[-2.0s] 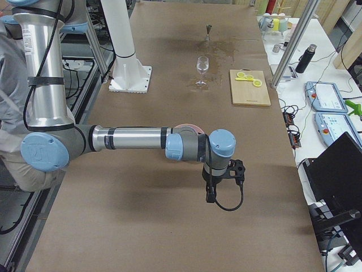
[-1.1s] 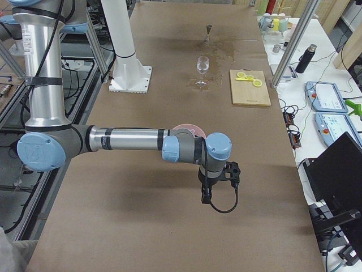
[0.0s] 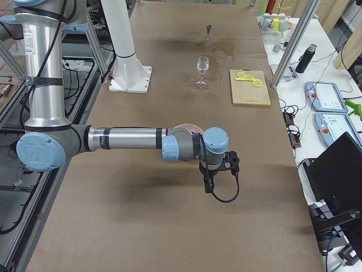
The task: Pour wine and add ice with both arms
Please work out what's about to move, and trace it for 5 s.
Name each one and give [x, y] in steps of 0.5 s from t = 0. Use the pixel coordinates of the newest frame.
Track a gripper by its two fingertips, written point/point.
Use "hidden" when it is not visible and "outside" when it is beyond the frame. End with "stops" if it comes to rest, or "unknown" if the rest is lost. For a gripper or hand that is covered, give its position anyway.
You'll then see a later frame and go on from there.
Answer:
robot's left gripper: outside/[209, 4] [214, 8]/[210, 12] [213, 13]/[208, 16] [210, 17]/[205, 20] [209, 24]/[204, 27] [209, 27]/[203, 31] [211, 29]/[206, 33] [211, 32]/[206, 36] [210, 34]/[206, 38] stops
robot's right gripper: [205, 170]/[208, 189] [205, 167]/[208, 186] [204, 164]/[208, 182] [203, 162]/[207, 180] stops

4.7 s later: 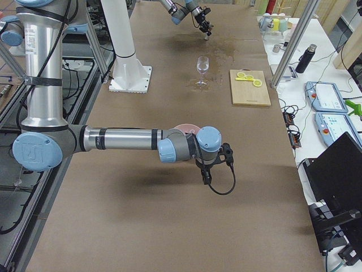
steel jigger: [208, 33] [209, 33] [209, 32] [213, 32] [218, 31] [226, 27] [222, 34] [216, 44] [211, 48] stops
robot's left gripper: [210, 37]/[209, 38] [210, 37]/[209, 38] [211, 37]/[209, 38] [213, 38]/[211, 39] [220, 36]/[218, 37] [227, 30]/[226, 32] [227, 33]/[225, 35] [217, 49]/[214, 51] [215, 51]/[213, 54] stops

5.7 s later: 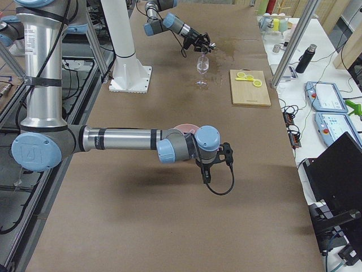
steel jigger: [208, 48] [209, 48] [209, 47] [209, 47] [212, 43] [214, 40] [217, 38] [219, 36] [222, 34] [224, 31] [224, 29]
robot's left gripper: [213, 50]/[211, 52] [212, 50]/[210, 52] [213, 50]/[211, 52] [213, 48]/[211, 50] [215, 44]/[214, 47] [217, 41]/[216, 44] [218, 40]/[217, 43] [221, 39]/[221, 41] [223, 39]/[223, 41] [225, 30]/[225, 32] [224, 29]/[224, 30]
robot's right gripper: [202, 160]/[205, 179] [202, 160]/[205, 178] [203, 159]/[206, 177] [203, 158]/[207, 177] [204, 159]/[207, 177] [204, 157]/[208, 176] [210, 148]/[213, 166] [211, 131]/[213, 147] [206, 121]/[208, 136] [202, 119]/[204, 135] [201, 119]/[204, 134]

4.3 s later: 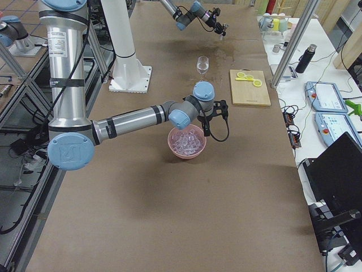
robot's left gripper: [224, 35]/[224, 37] [224, 28]/[224, 30] [224, 30]/[224, 31] [224, 32]/[224, 33] [223, 33]/[223, 35] [222, 32]/[222, 36] [219, 31]/[219, 35] [214, 28]/[213, 32] [214, 17]/[213, 20] [213, 10]/[212, 14] [212, 9]/[211, 13]
robot's right gripper: [204, 120]/[206, 135] [201, 119]/[204, 134] [201, 119]/[203, 134] [201, 118]/[203, 134] [200, 118]/[203, 134] [201, 118]/[203, 133] [201, 118]/[203, 133] [201, 118]/[203, 133] [201, 119]/[203, 134] [197, 124]/[199, 139] [187, 133]/[188, 147]

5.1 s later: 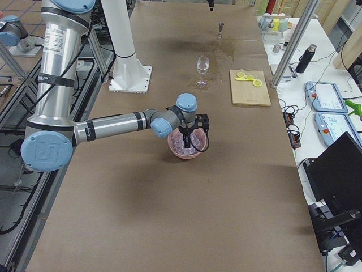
clear ice cube: [186, 148] [186, 148] [186, 148] [186, 148] [186, 148] [186, 147] [186, 147] [187, 143] [189, 138] [198, 116] [203, 91]
robot's right gripper: [185, 134]/[187, 148] [183, 136]/[184, 148] [183, 137]/[184, 149] [183, 138]/[184, 149] [183, 140]/[184, 147] [184, 139]/[185, 147] [184, 141]/[185, 148] [185, 141]/[185, 146] [187, 135]/[188, 141] [196, 115]/[197, 120] [202, 79]/[202, 84]

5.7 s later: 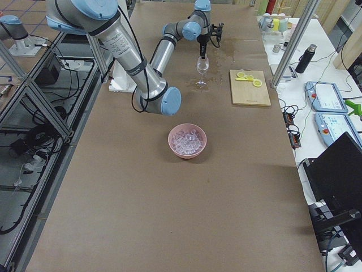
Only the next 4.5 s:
clear ice cube: [203, 58] [203, 62] [203, 65] [203, 67] hidden hidden hidden [203, 67] stops
robot's right gripper: [204, 56]/[203, 60] [204, 53]/[203, 57] [204, 53]/[203, 58] [207, 50]/[206, 61] [220, 71]/[220, 83] [224, 110]/[227, 123] [219, 142]/[223, 157] [219, 159]/[223, 177] [212, 169]/[216, 187] [212, 168]/[216, 187]

